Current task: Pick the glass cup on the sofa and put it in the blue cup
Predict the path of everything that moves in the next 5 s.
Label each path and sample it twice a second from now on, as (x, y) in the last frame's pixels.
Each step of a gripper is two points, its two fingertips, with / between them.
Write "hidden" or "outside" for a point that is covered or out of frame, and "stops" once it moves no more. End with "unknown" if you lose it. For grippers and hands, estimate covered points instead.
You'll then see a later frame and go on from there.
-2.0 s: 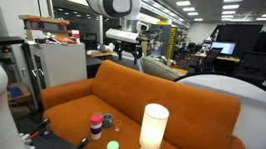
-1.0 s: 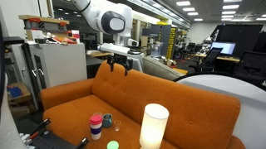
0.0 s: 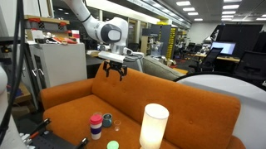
gripper: (121, 81)/(108, 77) (121, 93)/(111, 90) (123, 99)/(112, 95) (121, 101)/(112, 97) (121, 114)/(113, 109) (121, 115)/(113, 109) (120, 118)/(112, 112) (120, 122)/(113, 116) (120, 122)/(113, 116) (120, 124)/(113, 118) (121, 126)/(114, 120)

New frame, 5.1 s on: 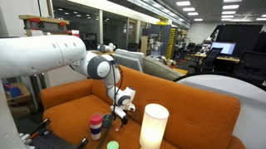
small clear glass cup: (117, 125) (117, 125) (117, 125) (116, 118) (114, 112) (113, 105) (111, 109) (110, 113) (109, 116) (108, 117) (108, 120)
gripper: (122, 127)/(115, 121) (121, 127)/(114, 121) (119, 127)/(115, 123) (123, 122)/(119, 118) (122, 110)/(118, 107) (115, 106)/(110, 104) (111, 108)/(105, 107) (111, 112)/(106, 111) (111, 115)/(106, 114) (112, 115)/(106, 113) (114, 114)/(105, 112)

